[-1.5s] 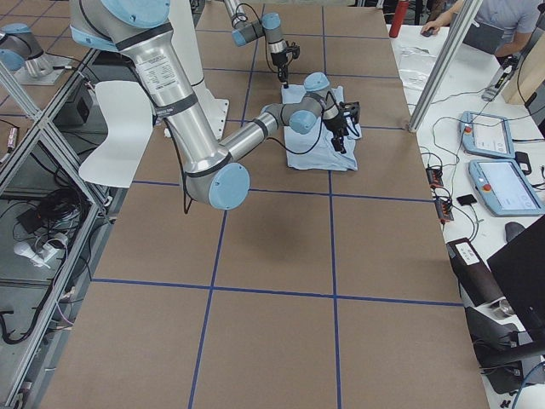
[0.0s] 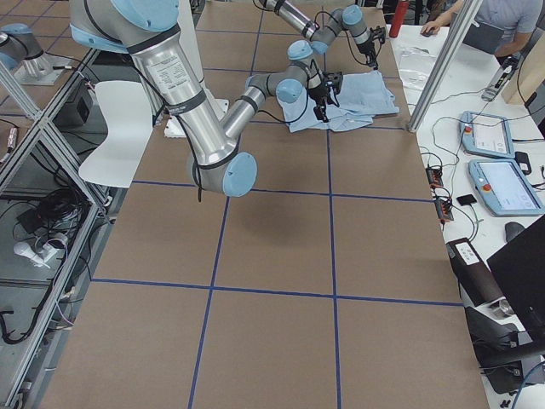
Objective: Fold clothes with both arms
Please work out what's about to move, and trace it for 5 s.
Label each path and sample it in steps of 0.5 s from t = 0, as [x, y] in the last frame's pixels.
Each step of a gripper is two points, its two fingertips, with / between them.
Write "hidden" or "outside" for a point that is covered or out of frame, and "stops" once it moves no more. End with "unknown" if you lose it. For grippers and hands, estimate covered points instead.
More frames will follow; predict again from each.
robot's left gripper: [376, 67]/[375, 68] [367, 51]/[363, 61] [361, 48]/[356, 57] [359, 49]/[355, 58] [358, 51]/[354, 60] stops
robot's right gripper: [330, 105]/[326, 121] [324, 98]/[316, 113] [312, 105]/[302, 118] [305, 110]/[294, 121] [299, 115]/[290, 124] [297, 116]/[288, 124] [296, 117]/[289, 123] [296, 118]/[288, 124] [295, 119]/[287, 126] [294, 119]/[286, 126] [291, 122]/[289, 123]

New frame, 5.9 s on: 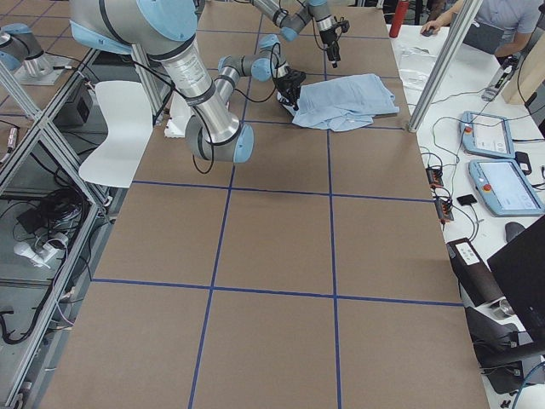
light blue shirt: [340, 102] [340, 102] [340, 102] [340, 102] [340, 102] [337, 104] [333, 106] [314, 110] [295, 115] stops
robot's left gripper: [340, 61]/[337, 68] [303, 72]/[300, 76] [286, 86]/[285, 89] [280, 91]/[279, 94] [280, 95]/[279, 97] [280, 97]/[280, 97] [277, 92]/[277, 92] [261, 84]/[261, 84] [237, 70]/[237, 70] [248, 70]/[248, 70] [280, 72]/[280, 72]
robot's right gripper: [296, 111]/[296, 111] [298, 108]/[298, 108] [299, 108]/[299, 108] [299, 108]/[299, 108] [299, 108]/[299, 108] [299, 109]/[299, 109] [294, 113]/[293, 113] [264, 107]/[264, 107] [243, 99]/[243, 99] [262, 96]/[262, 96] [292, 95]/[292, 95]

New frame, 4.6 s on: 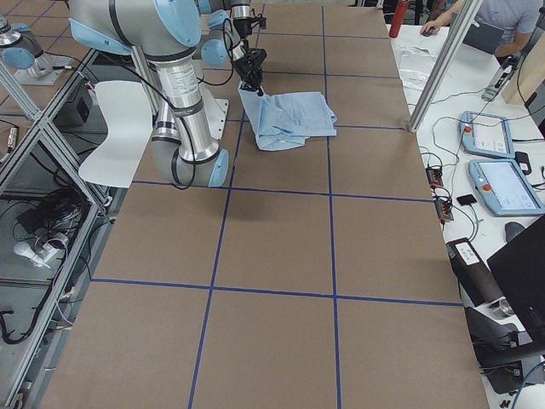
light blue shirt: [287, 118] [294, 118] [301, 118] [307, 116] stops
robot's left gripper: [254, 70]/[254, 70] [286, 71]/[286, 71] [313, 79]/[313, 79] [327, 84]/[327, 84] [333, 78]/[332, 83] [322, 62]/[317, 69] [314, 35]/[307, 44] outside/[309, 8] outside outside outside
robot's right gripper: [269, 95]/[269, 95] [297, 95]/[297, 95] [320, 101]/[320, 101] [334, 113]/[334, 113] [340, 109]/[338, 116] [344, 103]/[340, 117] [350, 125]/[353, 141] [352, 181]/[363, 203] [307, 239]/[312, 268] [291, 250]/[295, 280] [290, 251]/[293, 281]

